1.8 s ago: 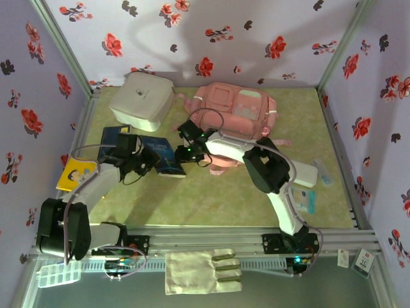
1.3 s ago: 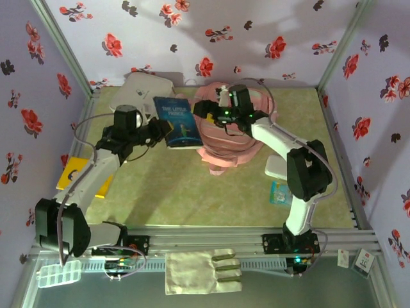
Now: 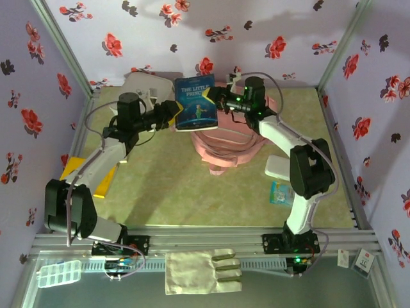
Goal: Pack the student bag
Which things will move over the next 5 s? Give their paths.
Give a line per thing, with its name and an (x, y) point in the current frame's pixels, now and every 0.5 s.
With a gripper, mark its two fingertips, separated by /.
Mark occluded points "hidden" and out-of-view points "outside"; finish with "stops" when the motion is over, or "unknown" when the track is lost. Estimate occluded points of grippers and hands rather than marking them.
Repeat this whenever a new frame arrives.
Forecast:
blue Little Prince book: (196, 103) (210, 101) (209, 102) (209, 103) (181, 111) (164, 117) (162, 118) (161, 118) stops
robot's left gripper: (180, 113)/(183, 107) (189, 120)/(196, 108) (200, 122)/(204, 112) (198, 113)/(199, 112) (173, 118)/(173, 117) (156, 124)/(158, 123) (151, 124)/(153, 123) stops
robot's right gripper: (204, 94)/(204, 95) (221, 95)/(221, 97) (221, 96)/(221, 98) (221, 99)/(221, 101) (228, 115)/(241, 121) (233, 134)/(246, 126) (229, 141)/(238, 133) (225, 145)/(235, 135) (228, 143)/(236, 134) (230, 143)/(236, 134) (232, 130)/(232, 129)

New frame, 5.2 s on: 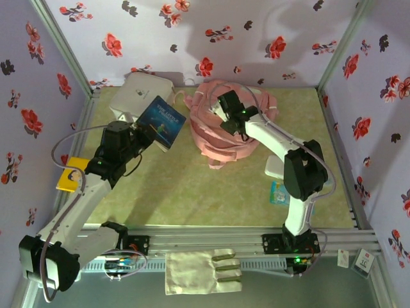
blue Little Prince book: (160, 123) (176, 133) (197, 130) (211, 120) hidden (217, 116) (216, 117) hidden hidden hidden hidden
pink backpack: (231, 120) (227, 121) (223, 121) (221, 121) (221, 121) (222, 122) (220, 124) (221, 124) (226, 120) stops
robot's left gripper: (152, 130)/(153, 129) (166, 139)/(166, 138) (186, 136)/(187, 135) (205, 122)/(206, 121) (210, 116)/(211, 115) (200, 127)/(205, 119) (185, 137)/(191, 126) (158, 143)/(167, 131) (117, 157)/(132, 142) (106, 163)/(123, 150) (116, 154)/(130, 145)
robot's right gripper: (233, 120)/(233, 120) (230, 101)/(230, 101) (223, 98)/(223, 98) (220, 99)/(220, 99) (220, 100)/(221, 100) (224, 100)/(225, 100) (222, 104)/(222, 104) (220, 122)/(221, 122) (218, 121)/(234, 120) (215, 116)/(230, 117) (213, 117)/(228, 118)

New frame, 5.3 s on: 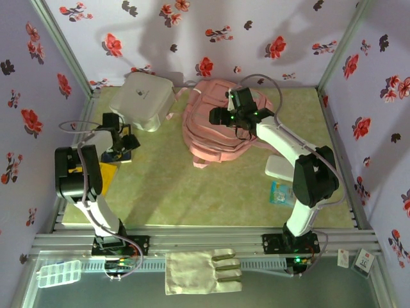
navy book with yellow label: (117, 144) (140, 155) (151, 159) (151, 159) (151, 159) (151, 156) (152, 153) (151, 152) (151, 144) (165, 126) (176, 112)
robot's left gripper: (122, 154)/(136, 146) (153, 161)/(168, 156) (148, 159)/(166, 151) (130, 175)/(146, 161) (137, 174)/(149, 162) (141, 174)/(151, 164) (143, 171)/(151, 163) (148, 162)/(151, 157) (146, 152)/(147, 150) (160, 133)/(161, 132) (170, 119)/(170, 117)
robot's right gripper: (213, 117)/(228, 118) (213, 118)/(228, 119) (194, 127)/(209, 125) (164, 151)/(176, 147) (166, 157)/(171, 156) (167, 157)/(170, 156) (167, 158)/(170, 157) (166, 158)/(169, 157) (169, 152)/(180, 151) (172, 114)/(187, 120) (180, 96)/(185, 107)

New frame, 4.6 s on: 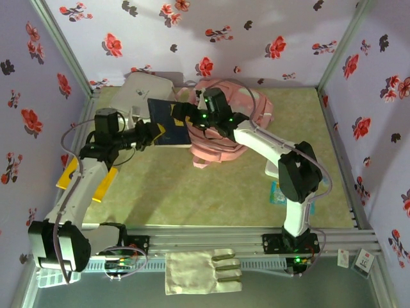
navy book with yellow label: (169, 123) (178, 109) (185, 103) (187, 99) (197, 97) (199, 99) (198, 101) (177, 110) (168, 123) (166, 125) (165, 125)
robot's left gripper: (163, 131)/(164, 130) (171, 117)/(171, 116) (177, 112)/(178, 111) (180, 108)/(181, 105) (189, 116)/(194, 104) (194, 111)/(197, 101) (195, 102)/(195, 101) (166, 115)/(167, 114) (160, 126)/(160, 125) (153, 127)/(154, 126) (155, 127)/(155, 125)
robot's right gripper: (173, 113)/(187, 120) (182, 94)/(186, 104) (196, 95)/(197, 98) (196, 89)/(197, 91) (211, 88)/(211, 90) (218, 89)/(219, 91) (219, 91)/(219, 95) (225, 112)/(239, 119) (215, 130)/(228, 124) (217, 136)/(225, 129) (217, 137)/(223, 131)

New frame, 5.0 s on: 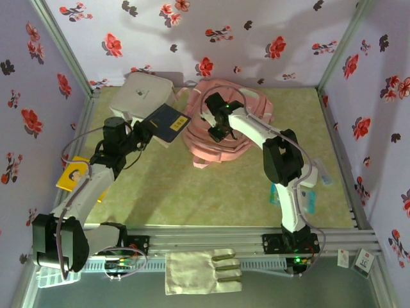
navy book with yellow label: (165, 125) (159, 131) (166, 132) (184, 128) (207, 119) (211, 114) (210, 115) (210, 116) hidden hidden hidden
pink backpack: (226, 120) (227, 119) (223, 120) (219, 121) (216, 122) stops
robot's left gripper: (155, 127)/(155, 125) (150, 132)/(151, 131) (151, 137)/(152, 135) (172, 133)/(173, 132) (197, 122)/(198, 120) (204, 113)/(204, 111) (195, 125)/(200, 116) (178, 139)/(185, 128) (123, 151)/(135, 136) (97, 166)/(111, 150) (96, 171)/(113, 155)
robot's right gripper: (218, 137)/(223, 131) (222, 125)/(223, 124) (221, 106)/(222, 105) (214, 100)/(214, 100) (211, 101)/(212, 101) (213, 101)/(214, 101) (214, 101)/(215, 101) (214, 105)/(215, 105) (205, 123)/(211, 122) (194, 124)/(207, 123) (200, 124)/(217, 124)

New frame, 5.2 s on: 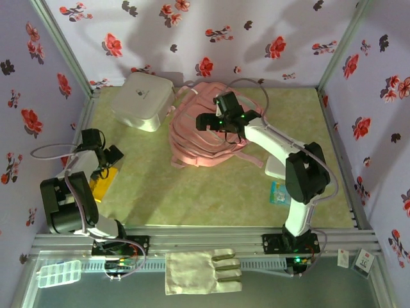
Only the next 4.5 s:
yellow picture book: (87, 178) (102, 175) (113, 173) (123, 172) (133, 171) (133, 171) (134, 168) (135, 163) (136, 161) (132, 150)
robot's left gripper: (99, 172)/(116, 157) (117, 168)/(136, 156) (149, 169)/(169, 161) (113, 170)/(129, 154) (116, 186)/(127, 172) (121, 185)/(129, 173) (124, 187)/(132, 174) (127, 181)/(133, 169) (132, 170)/(135, 163) (127, 161)/(128, 159)
robot's right gripper: (200, 123)/(220, 124) (200, 122)/(221, 123) (200, 122)/(220, 123) (189, 124)/(207, 123) (160, 147)/(173, 143) (154, 163)/(161, 159) (156, 166)/(161, 163) (156, 166)/(161, 164) (157, 165)/(161, 163) (153, 154)/(163, 150)

